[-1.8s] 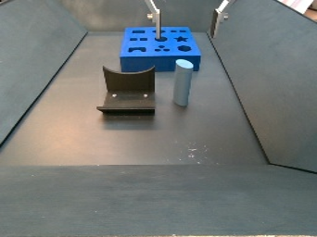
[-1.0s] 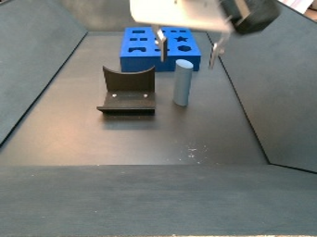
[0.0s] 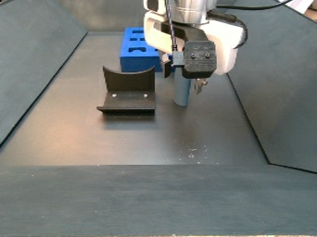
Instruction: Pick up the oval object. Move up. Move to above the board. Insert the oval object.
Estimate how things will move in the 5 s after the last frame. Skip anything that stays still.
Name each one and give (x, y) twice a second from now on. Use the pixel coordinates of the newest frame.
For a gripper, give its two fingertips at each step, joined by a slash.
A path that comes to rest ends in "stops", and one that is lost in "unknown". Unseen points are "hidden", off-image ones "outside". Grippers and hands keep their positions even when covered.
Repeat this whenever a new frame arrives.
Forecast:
light blue oval peg: (183, 83) (183, 83) (184, 83) (184, 83) (183, 81) (185, 79) (183, 76) (187, 62) (194, 39) (202, 15) (210, 3)
gripper: (168, 77)/(195, 91) (168, 76)/(194, 92) (171, 74)/(197, 90) (178, 77)/(190, 84) (177, 75)/(189, 82) (178, 73)/(189, 80) (178, 72)/(190, 79) (181, 54)/(193, 61) (188, 36)/(201, 41) (196, 4)/(211, 7) outside

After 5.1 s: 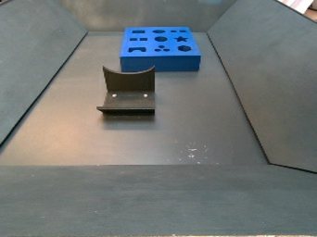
light blue oval peg: (212, 1) hidden hidden hidden hidden hidden hidden (167, 0) (165, 0) (163, 1) (161, 5)

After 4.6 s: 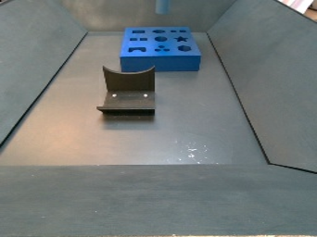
light blue oval peg: (163, 1) (161, 5) (159, 9) (157, 12) (159, 14) (160, 15) (159, 16) (160, 17) (162, 14) (159, 16) (159, 21)
gripper: outside outside (150, 3)/(161, 4) (152, 10)/(163, 10) (154, 12)/(165, 12) (156, 11)/(166, 11) (153, 12)/(164, 12) (155, 14)/(166, 14) (157, 10)/(168, 11) (152, 13)/(163, 14) (154, 17)/(165, 18)

